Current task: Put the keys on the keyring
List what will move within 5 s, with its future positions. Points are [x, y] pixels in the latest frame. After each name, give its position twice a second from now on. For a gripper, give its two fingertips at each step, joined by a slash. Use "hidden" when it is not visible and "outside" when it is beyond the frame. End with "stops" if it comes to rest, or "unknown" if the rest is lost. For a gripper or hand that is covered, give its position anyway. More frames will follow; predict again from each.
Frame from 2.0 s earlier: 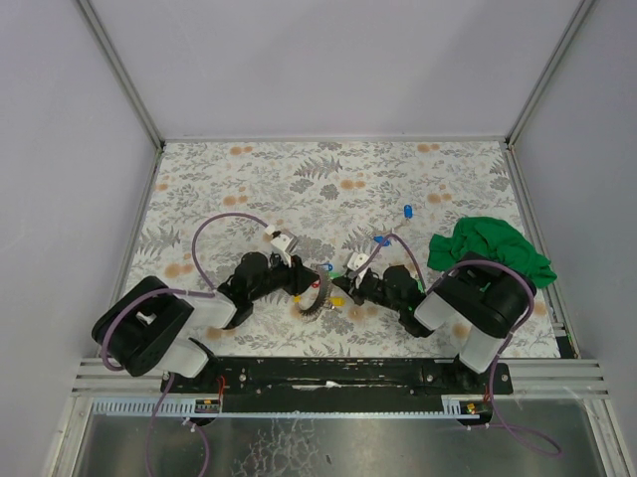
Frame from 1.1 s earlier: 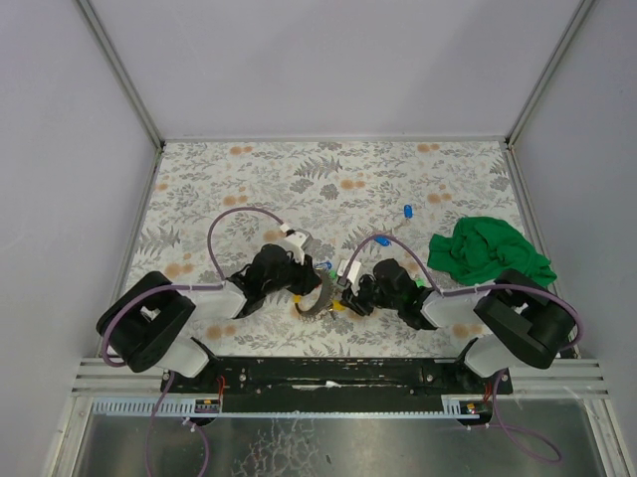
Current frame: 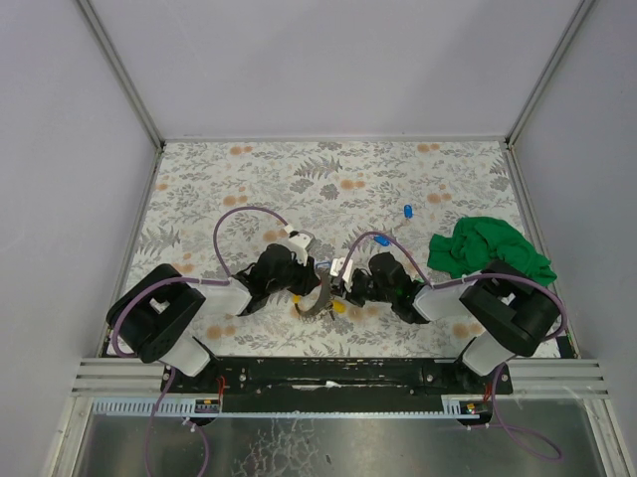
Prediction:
large metal keyring with tagged keys: [315, 294] [315, 292] [315, 291] [315, 289] [315, 285] stops
robot's right gripper: [332, 291]/[333, 288] [337, 296]/[338, 292] [336, 291]/[337, 286] [332, 293]/[334, 287] [330, 295]/[333, 288] [334, 285]/[335, 284] [337, 281]/[337, 281] [330, 284]/[330, 284] [332, 287]/[333, 286] [336, 280]/[338, 276] [335, 281]/[338, 276]

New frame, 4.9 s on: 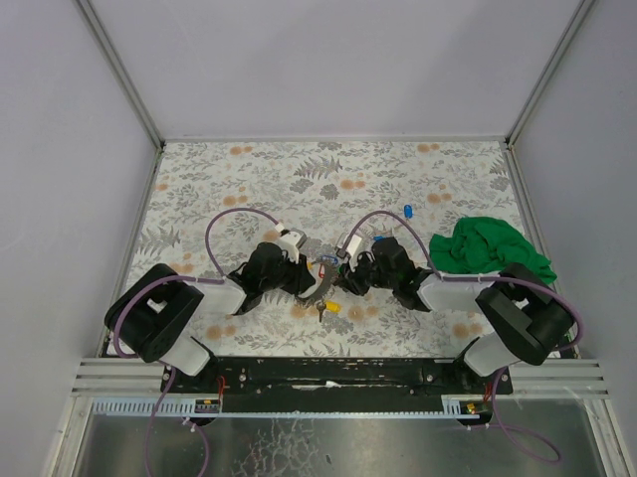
robot's left gripper: [310, 278]/[315, 280] [311, 278]/[315, 280] [311, 278]/[315, 280] [311, 278]/[316, 280] [313, 279]/[317, 281] [312, 281]/[316, 283] [315, 271]/[319, 275] [320, 272]/[323, 278] [325, 277]/[327, 283] [329, 277]/[329, 279] [331, 279]/[331, 281]

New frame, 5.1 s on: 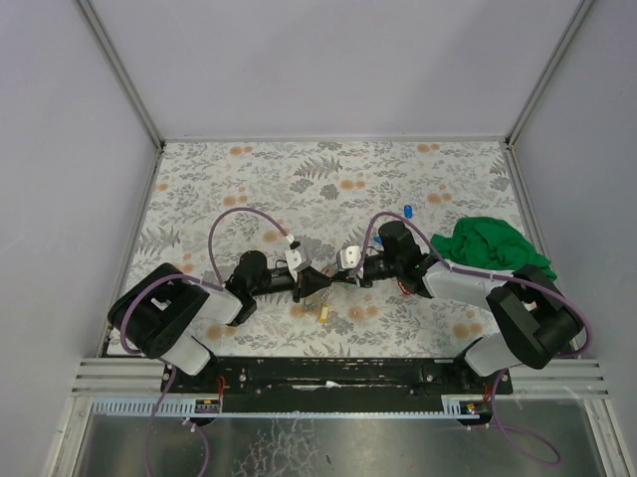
key with red tag: [403, 286] [403, 286] [403, 286] [403, 286] [403, 286] [403, 286] [402, 286] [396, 288] [394, 296] [390, 298] [386, 295]
robot's right gripper: [331, 279]/[331, 279] [332, 280]/[331, 279] [345, 271]/[348, 262] [380, 276]/[391, 271] [397, 279]/[405, 278] [397, 277]/[404, 276] [397, 277]/[397, 277] [387, 276]/[387, 276] [403, 296]/[403, 296] [381, 284]/[383, 284] [375, 280]/[387, 276]

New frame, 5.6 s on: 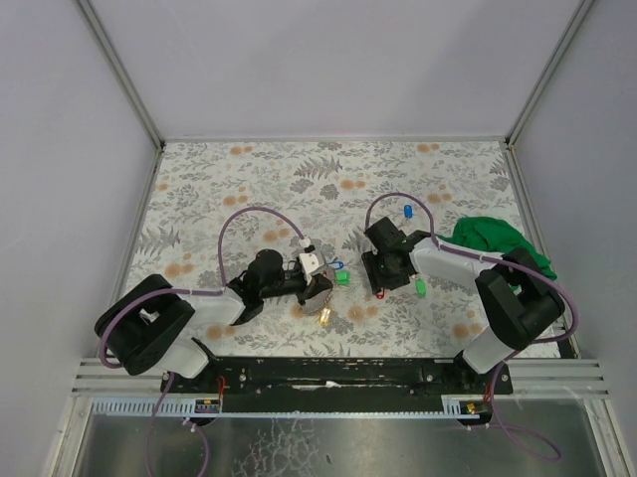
key with red tag: [380, 290] [379, 289] [377, 288] [376, 287] [376, 287] [375, 287] [373, 286] [370, 284] [368, 283] [368, 281] [376, 277]
robot's right gripper: [374, 293]/[390, 288] [363, 289]/[376, 285] [372, 274]/[382, 271] [381, 276]/[390, 274] [388, 287]/[397, 285] [377, 297]/[385, 295] [365, 290]/[373, 287] [376, 278]/[385, 275] [374, 281]/[379, 279] [378, 280]/[378, 280] [388, 285]/[388, 285]

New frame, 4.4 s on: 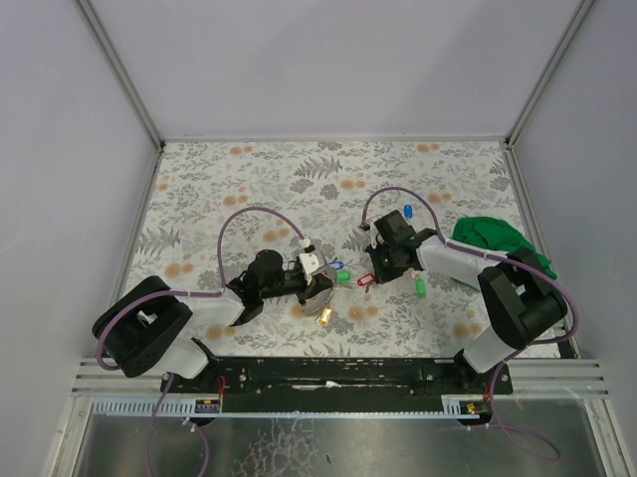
key with red tag: [367, 281] [376, 277] [376, 278] [375, 278] [373, 278] [374, 278] [374, 278] [374, 278] [374, 278] [375, 280] [377, 291]
robot's right gripper: [378, 280]/[378, 280] [385, 281]/[385, 281] [384, 283]/[384, 283] [377, 279]/[383, 276] [375, 282]/[383, 278] [375, 283]/[383, 279] [381, 281]/[384, 279] [380, 283]/[382, 283] [379, 281]/[379, 281] [373, 268]/[373, 268] [387, 299]/[387, 299]

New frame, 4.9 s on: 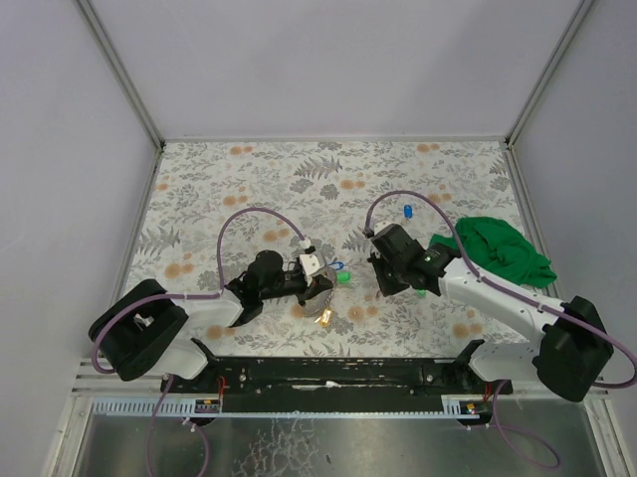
key with red tag: [379, 287] [369, 301] [362, 293] [361, 291] [361, 291] [361, 291] [359, 290] [358, 289] [357, 289] [352, 292] [350, 293]
robot's right gripper: [382, 287]/[382, 287] [375, 296]/[375, 296] [361, 287]/[364, 284] [365, 287]/[371, 282] [368, 287]/[373, 284] [364, 284]/[368, 281] [364, 285]/[366, 284] [363, 284]/[363, 284] [358, 281]/[358, 281] [354, 288]/[354, 288] [352, 289]/[352, 289]

